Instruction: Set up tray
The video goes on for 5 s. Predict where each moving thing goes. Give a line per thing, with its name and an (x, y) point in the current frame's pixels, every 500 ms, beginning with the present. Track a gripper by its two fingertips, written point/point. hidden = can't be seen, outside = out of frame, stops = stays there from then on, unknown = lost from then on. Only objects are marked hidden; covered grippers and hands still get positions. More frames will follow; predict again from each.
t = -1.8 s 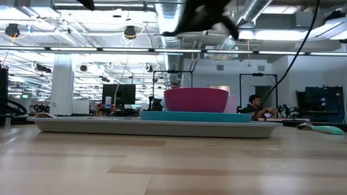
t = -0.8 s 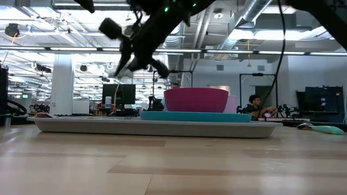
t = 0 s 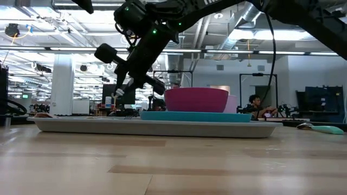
metal knife: (120, 92) (118, 115) (113, 117) (111, 118) stops
robot's left gripper: (92, 15)/(92, 15) (93, 15)/(93, 15) (90, 24)/(90, 24) (68, 55)/(68, 55) (81, 66)/(81, 66) (66, 108)/(66, 108) (105, 113)/(105, 113) (114, 104)/(116, 105) (107, 105)/(115, 106) (103, 114)/(111, 115) (100, 124)/(108, 126)
robot's right gripper: (115, 94)/(117, 95) (112, 93)/(117, 96) (121, 23)/(125, 28) outside (272, 40)/(272, 41) (284, 72)/(284, 72) (272, 51)/(272, 52) (267, 54)/(268, 55) (264, 58)/(265, 58) stops

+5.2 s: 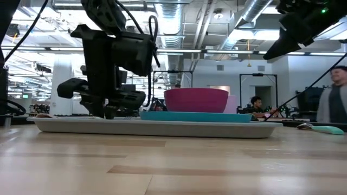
metal knife: (108, 118) (101, 105) (101, 111) (100, 117) (100, 119) (100, 119) (104, 118) (109, 118) (114, 118) hidden hidden
robot's left gripper: (102, 124)/(107, 126) (99, 108)/(101, 109) (88, 116)/(90, 117) (80, 118)/(85, 121) (108, 110)/(113, 112) (110, 120)/(115, 122) (114, 119)/(119, 121) (118, 125)/(121, 127) (122, 124)/(122, 124) (112, 105)/(112, 105) (101, 116)/(101, 116)
robot's right gripper: (264, 59)/(266, 59) (264, 58)/(265, 58) (264, 63)/(265, 63) (265, 70)/(266, 70) stops

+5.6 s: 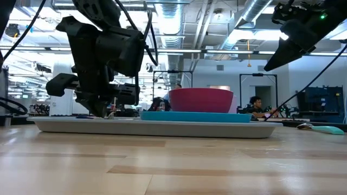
iridescent metal fork: (97, 117) (97, 117) (97, 117) (97, 117) (97, 118) (96, 118) (95, 116) (89, 113) (99, 118) stops
robot's left gripper: (100, 118)/(100, 118) (102, 119)/(102, 119) (102, 118)/(103, 119) (103, 116)/(106, 117) (103, 115)/(109, 116) (102, 119)/(107, 121) (107, 122)/(107, 123) (96, 116)/(96, 116) (94, 115)/(98, 117) (108, 111)/(113, 113) (126, 82)/(130, 84)

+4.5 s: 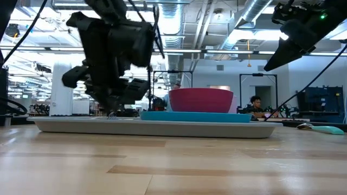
teal-handled spoon: (321, 129) (321, 129) (321, 129) (321, 129) (321, 129) (321, 129) (324, 129) (316, 128) (291, 127) (289, 127) (287, 127)
robot's left gripper: (108, 111)/(113, 113) (126, 82)/(130, 84) (112, 68)/(115, 70) (122, 60)/(124, 62) (124, 58)/(127, 61) (124, 59)/(126, 62) (125, 60)/(128, 63) (125, 61)/(127, 63) (126, 61)/(128, 64) (127, 62)/(129, 64) (130, 63)/(133, 66)
robot's right gripper: (265, 70)/(266, 70) (268, 72)/(270, 72) (296, 84)/(301, 85) (292, 94)/(298, 95) (286, 109)/(292, 109) (305, 114)/(311, 113) (310, 126)/(317, 125) (309, 132)/(315, 131) (287, 131)/(294, 131) (283, 133)/(289, 133) (283, 133)/(287, 133)

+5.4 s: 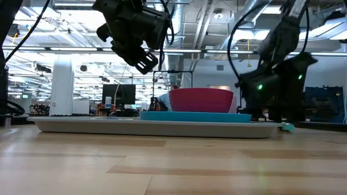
teal-handled spoon: (285, 127) (282, 92) (279, 57) (277, 23) (203, 50) (129, 77) (125, 94) (120, 112) (119, 116) stops
robot's left gripper: (130, 63)/(133, 66) (130, 62)/(132, 65) (132, 43)/(133, 46) (130, 16)/(132, 18) (125, 10)/(126, 12) (121, 2)/(123, 4) (115, 1)/(117, 3) (115, 1)/(117, 3) (114, 7)/(116, 8) (98, 18)/(100, 18) (95, 75)/(99, 74)
robot's right gripper: (282, 130)/(285, 130) (288, 117)/(290, 117) (298, 87)/(301, 88) (251, 37)/(253, 39) (150, 38)/(152, 40) (121, 75)/(123, 77) (116, 99)/(119, 100) (112, 106)/(117, 108) (123, 65)/(128, 66) (208, 17)/(211, 15) (259, 34)/(262, 33)

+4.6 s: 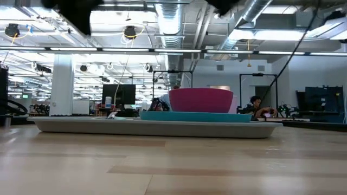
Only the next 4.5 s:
iridescent metal fork: (99, 118) (99, 118) (99, 118) (99, 118) (96, 113) (89, 113) (81, 119) hidden hidden hidden
teal-handled spoon: (119, 116) (119, 116) (119, 116) (119, 116) (117, 118) (117, 119) (116, 119) (117, 114) (121, 103) (116, 97)
robot's left gripper: (88, 35)/(91, 35) (101, 75)/(104, 74) (109, 101)/(114, 101) (116, 111)/(121, 111) (112, 122)/(117, 122) (115, 120)/(119, 120) (113, 119)/(118, 119) (111, 123)/(115, 123) (125, 116)/(125, 116) (130, 92)/(130, 92)
robot's right gripper: (218, 16)/(221, 14) (265, 40)/(268, 40) (275, 39)/(279, 40) stops

